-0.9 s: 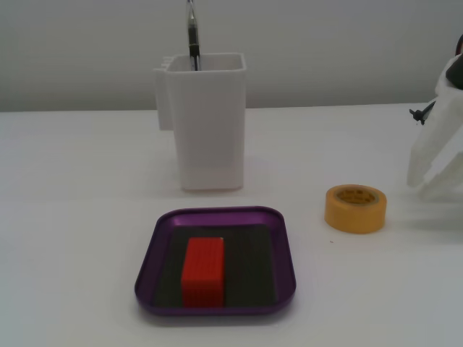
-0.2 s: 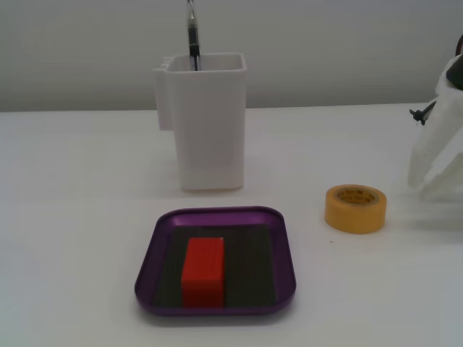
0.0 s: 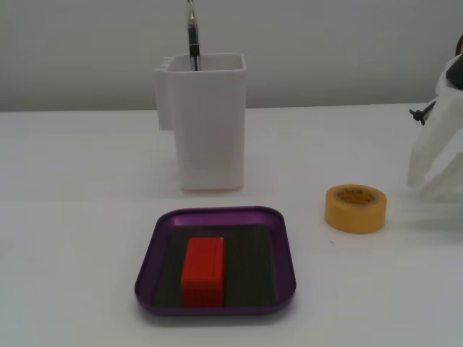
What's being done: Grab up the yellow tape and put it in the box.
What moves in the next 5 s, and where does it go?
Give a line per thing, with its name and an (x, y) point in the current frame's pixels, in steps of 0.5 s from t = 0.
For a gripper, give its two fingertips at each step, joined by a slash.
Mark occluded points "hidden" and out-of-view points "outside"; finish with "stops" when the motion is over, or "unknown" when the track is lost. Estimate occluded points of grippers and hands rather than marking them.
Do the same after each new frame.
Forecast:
yellow tape roll: (355, 208) (355, 208) (355, 208) (356, 208) (360, 206) (383, 193) (362, 139) (306, 143) (252, 203) (237, 223) (240, 222)
white robot gripper: (413, 187)/(421, 197) (382, 106)/(401, 131) (364, 105)/(403, 128) (363, 183)/(423, 187) (366, 198)/(424, 202) (389, 194)/(426, 203) (369, 141)/(393, 160) (314, 145)/(340, 167) (261, 203)/(287, 218) (242, 223)/(271, 237) (243, 208)/(276, 221)

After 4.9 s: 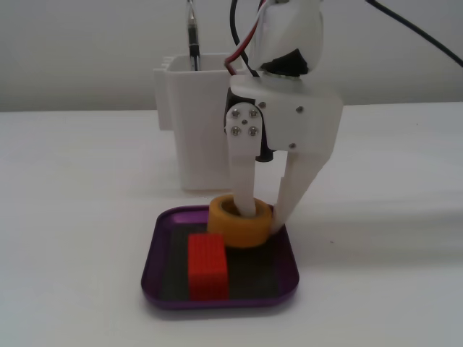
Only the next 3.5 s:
white robot gripper: (247, 219)/(273, 232) (225, 162)/(286, 176) outside (335, 82)/(375, 126) (337, 98)/(373, 145) (348, 114)/(375, 152) (361, 129)/(378, 155) (373, 144)/(381, 158)

